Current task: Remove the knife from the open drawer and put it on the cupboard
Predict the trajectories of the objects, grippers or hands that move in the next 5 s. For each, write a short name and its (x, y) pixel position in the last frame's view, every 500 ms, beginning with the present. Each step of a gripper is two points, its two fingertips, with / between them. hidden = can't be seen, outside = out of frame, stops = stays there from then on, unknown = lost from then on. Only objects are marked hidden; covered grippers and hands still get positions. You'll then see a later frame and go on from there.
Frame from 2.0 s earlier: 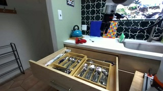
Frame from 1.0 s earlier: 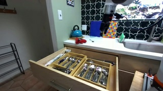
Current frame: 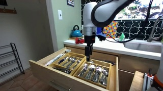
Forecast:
gripper: (90, 55)/(88, 60) (93, 65)/(90, 71) (93, 65)/(90, 71) (93, 68)/(89, 74) (91, 77)/(89, 79) (90, 82)/(88, 84) (90, 85)/(89, 86) (90, 86)/(89, 87) (90, 86)/(89, 88) (88, 86)/(87, 87) (88, 86)/(87, 87)

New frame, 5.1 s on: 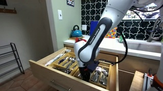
silver table knife: hidden hidden (86, 81) (88, 79) (93, 75) (99, 63) (107, 50) (108, 49) (106, 45) (106, 42) (106, 39)
gripper: (88, 86)/(87, 87) (88, 86)/(87, 87) (88, 83)/(87, 85) (88, 79)/(87, 80) (93, 74)/(92, 74) (100, 64)/(99, 65) (108, 49)/(107, 49) (108, 49)/(107, 50) (107, 46)/(106, 47) (107, 38)/(106, 38) (105, 38)/(104, 37)

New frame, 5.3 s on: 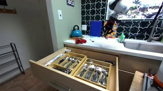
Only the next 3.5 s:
silver table knife: (105, 38) (105, 39) (104, 41) (103, 43) stops
gripper: (105, 37)/(104, 37) (105, 38)/(104, 38) (105, 41)/(104, 41) (104, 43)/(104, 43) (103, 44)/(103, 44) (103, 45)/(102, 44) (105, 44)/(101, 42) (110, 38)/(103, 37)

